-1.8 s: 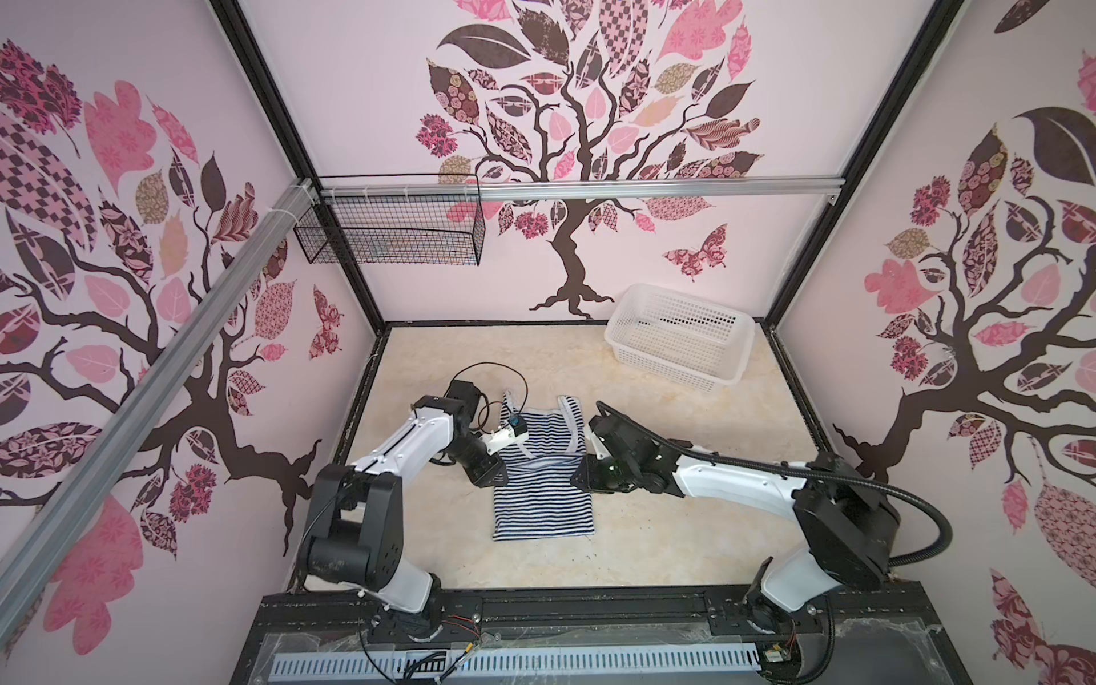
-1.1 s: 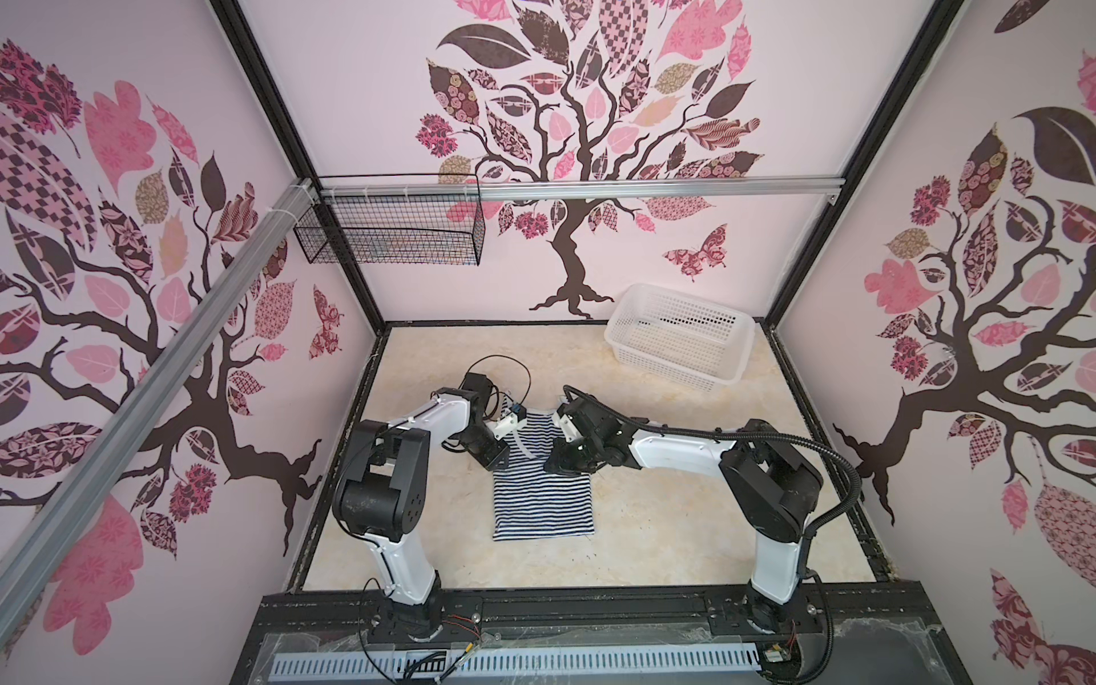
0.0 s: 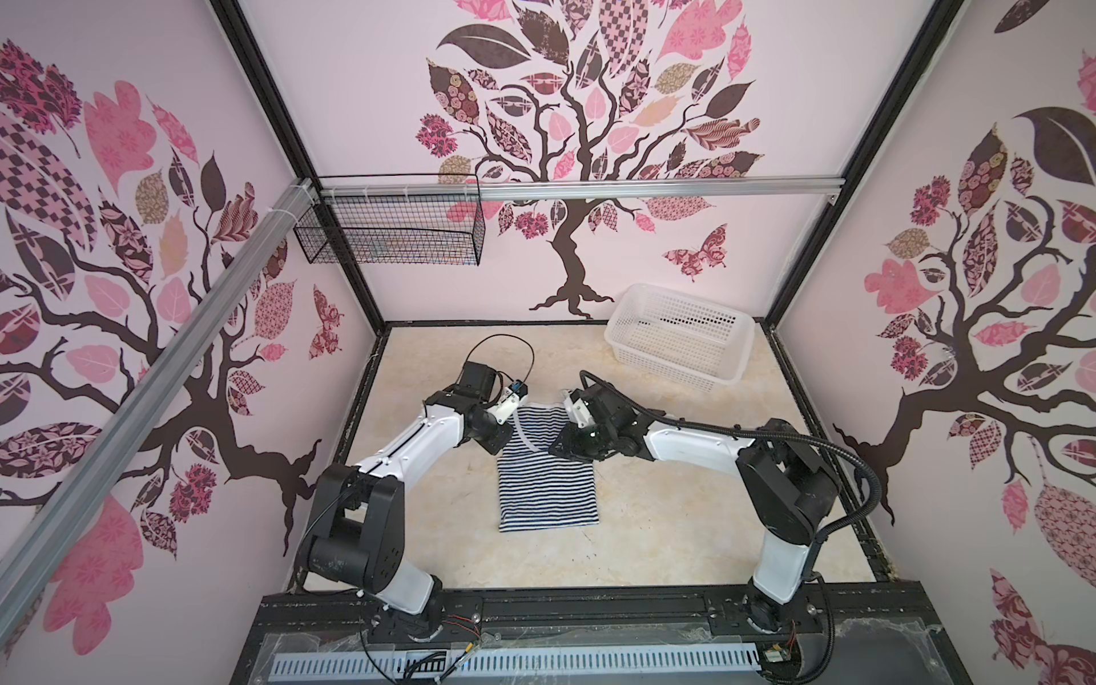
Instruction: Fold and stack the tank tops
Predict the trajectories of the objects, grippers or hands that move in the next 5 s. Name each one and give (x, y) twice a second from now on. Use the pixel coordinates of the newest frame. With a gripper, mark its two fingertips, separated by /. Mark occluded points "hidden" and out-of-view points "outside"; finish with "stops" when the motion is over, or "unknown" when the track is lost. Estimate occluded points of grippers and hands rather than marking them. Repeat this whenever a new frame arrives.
navy and white striped tank top: (546, 469) (546, 470) (544, 474) (543, 488) (543, 488) (543, 488) (543, 488) (544, 489) (545, 489) (546, 490) (549, 498)
robot's left gripper: (498, 431)/(509, 440) (504, 456)/(514, 465) (501, 458)/(510, 465) (490, 478)/(497, 487) (481, 469)/(493, 483) (468, 508)/(482, 534) (470, 526)/(481, 555) (480, 527)/(489, 553) (485, 535)/(489, 545) (490, 537)/(491, 539) (488, 530)/(488, 532)
robot's right gripper: (549, 450)/(557, 452) (567, 457)/(572, 458) (570, 474)/(576, 475) (571, 488)/(579, 489) (563, 482)/(580, 483) (568, 545)/(595, 542) (565, 557)/(588, 557) (564, 555)/(582, 555) (567, 555)/(578, 556) stops

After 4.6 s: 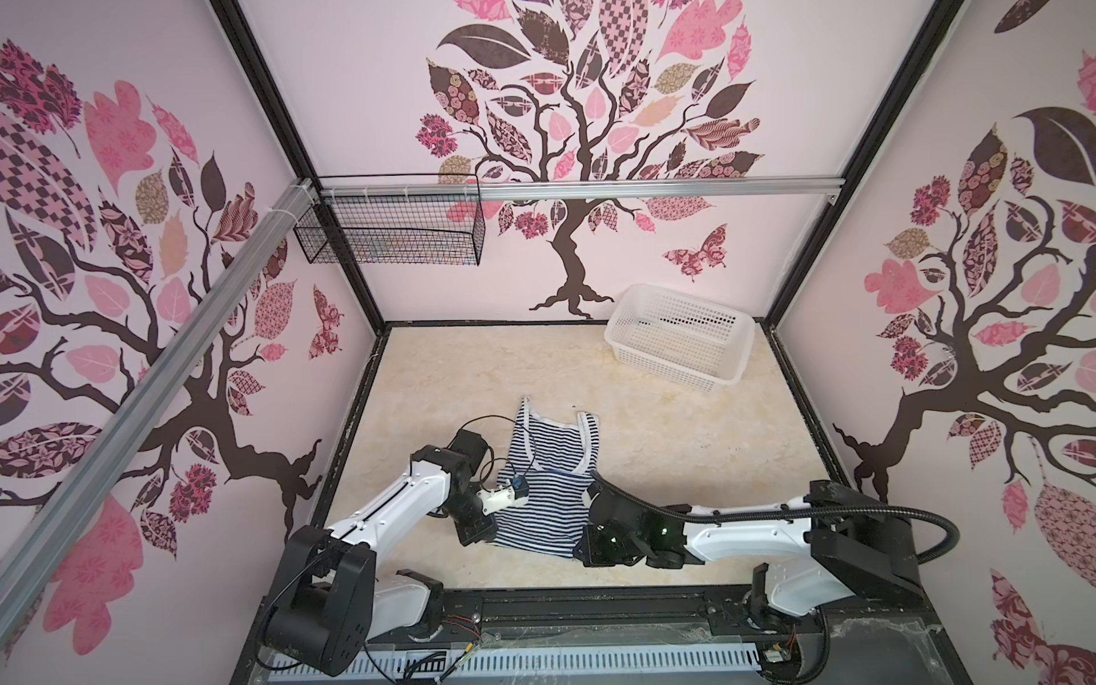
navy and white striped tank top: (546, 490) (549, 499) (552, 507) (559, 498) (566, 494) (572, 485) (566, 477) (562, 474) (564, 473) (573, 479) (578, 489)
robot's left gripper: (490, 537)/(491, 538) (487, 530)/(488, 532) (491, 519)/(491, 521) (511, 486)/(512, 487) (525, 466)/(525, 467) (535, 443)/(536, 444) (526, 436)/(527, 437) (525, 443)/(526, 443) (523, 457)/(524, 458) (526, 486)/(526, 487) (533, 491)/(533, 492)
robot's right gripper: (574, 555)/(576, 555) (571, 566)/(572, 565) (578, 566)/(579, 566) (596, 537)/(598, 538) (610, 508)/(611, 509) (616, 478)/(617, 479) (600, 459)/(601, 460) (597, 454)/(598, 455) (608, 458)/(609, 459) (623, 512)/(624, 513) (631, 536)/(632, 537)

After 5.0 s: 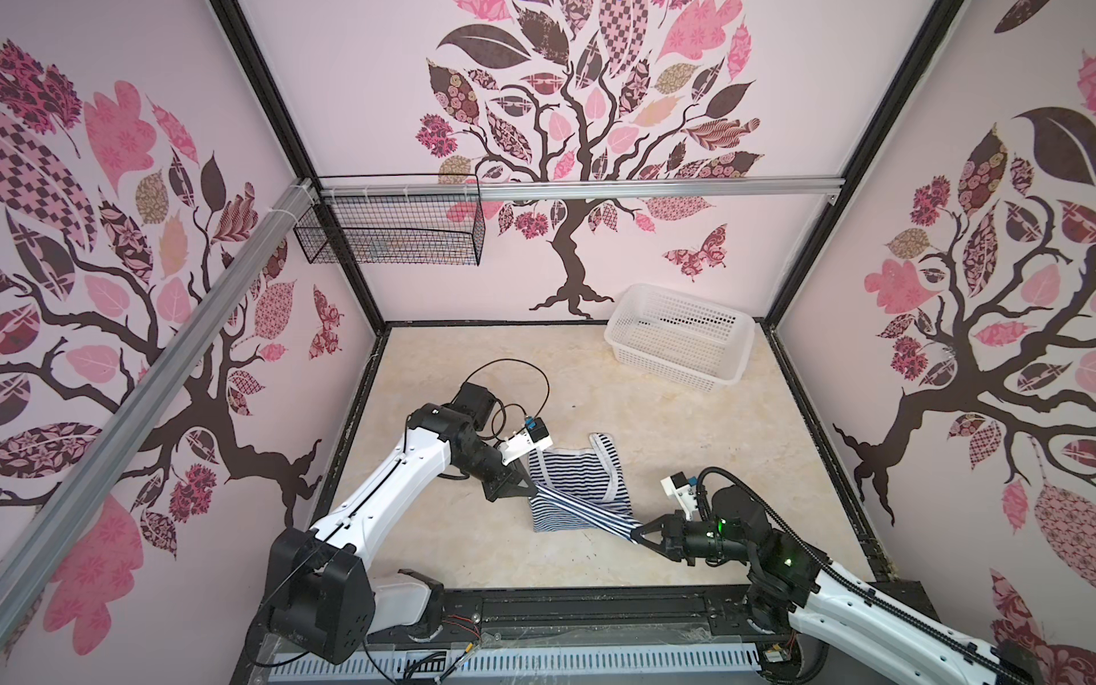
navy and white striped tank top: (579, 490) (581, 502) (579, 500) (579, 490) (579, 481) (576, 471) (575, 468) (575, 468) (570, 457) (562, 452) (562, 452)
robot's left gripper: (533, 491)/(533, 493) (531, 524)/(532, 525) (528, 519)/(528, 520) (528, 471)/(529, 472) (528, 451)/(529, 452) (524, 432)/(529, 435) (510, 407)/(526, 417) (523, 437)/(534, 445) (514, 427)/(526, 435) (504, 395)/(521, 406) (494, 406)/(513, 418)
robot's right gripper: (632, 537)/(632, 537) (633, 555)/(634, 556) (624, 536)/(625, 536) (620, 485)/(621, 486) (613, 464)/(614, 464) (604, 429)/(614, 442) (612, 418)/(616, 422) (601, 435)/(601, 435) (600, 426)/(604, 429) (582, 425)/(596, 433) (596, 430)/(612, 437)

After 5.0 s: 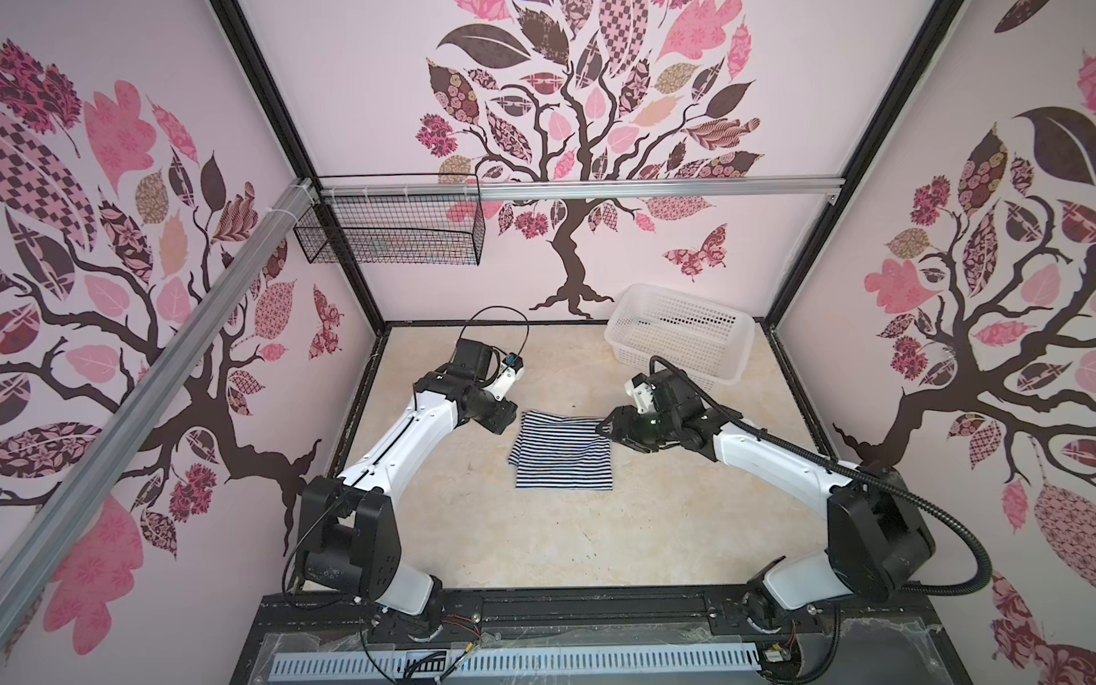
navy and white striped tank top: (562, 452) (562, 452) (562, 452) (562, 452) (552, 451) (529, 447) stops
robot's left gripper: (494, 406)/(513, 418) (506, 427)/(524, 439) (509, 443)/(526, 454) (516, 454)/(531, 462) (507, 449)/(515, 452) (485, 441)/(497, 443) (486, 443)/(499, 444) (486, 452)/(498, 453) (482, 431)/(495, 432) (495, 412)/(507, 412) (493, 417)/(505, 417)
robot's right gripper: (596, 430)/(612, 437) (604, 446)/(615, 451) (604, 459)/(620, 466) (603, 460)/(619, 467) (595, 458)/(602, 461) (565, 455)/(571, 457) (555, 448)/(570, 453) (564, 439)/(579, 444) (573, 436)/(585, 440) (559, 453)/(566, 455) (567, 470)/(574, 472)

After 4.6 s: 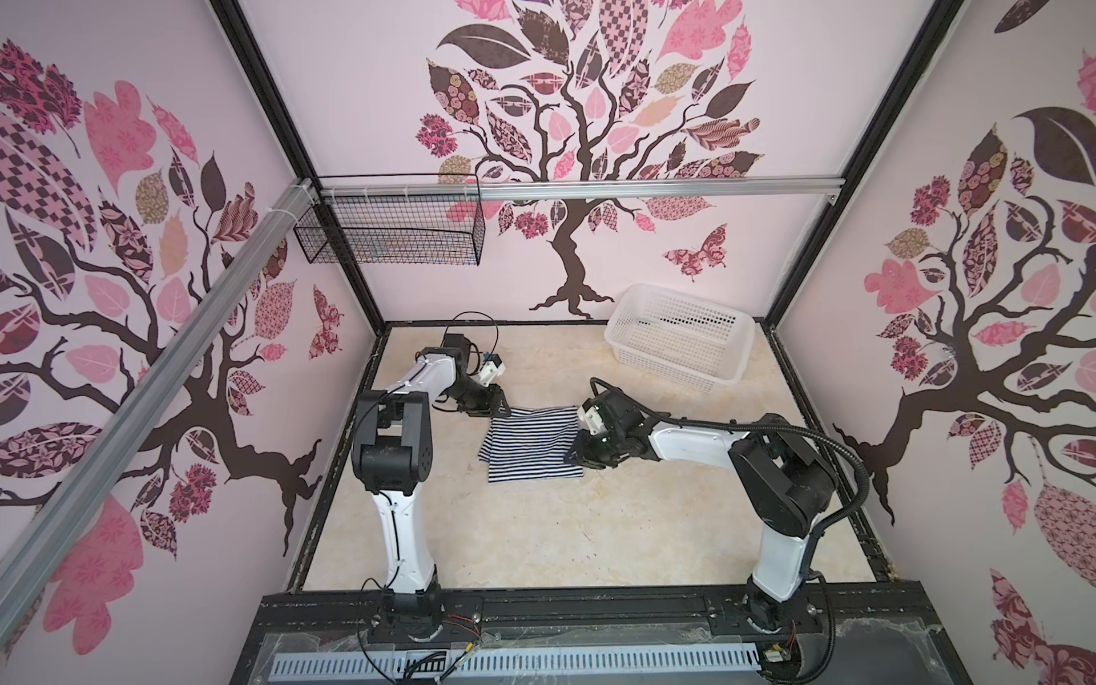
robot's left gripper: (496, 414)/(508, 414) (490, 417)/(502, 417) (486, 415)/(499, 416) (468, 400)/(490, 404) (426, 418)/(467, 422) (418, 438)/(457, 435) (417, 422)/(456, 422) (436, 413)/(474, 415) stops
robot's right gripper: (563, 460)/(570, 462) (568, 471)/(574, 473) (565, 468)/(579, 472) (564, 443)/(590, 447) (630, 409)/(666, 417) (687, 416)/(728, 427) (699, 419)/(741, 427) (701, 418)/(744, 426) (697, 425)/(740, 429) (714, 413)/(755, 421) (702, 410)/(742, 415)

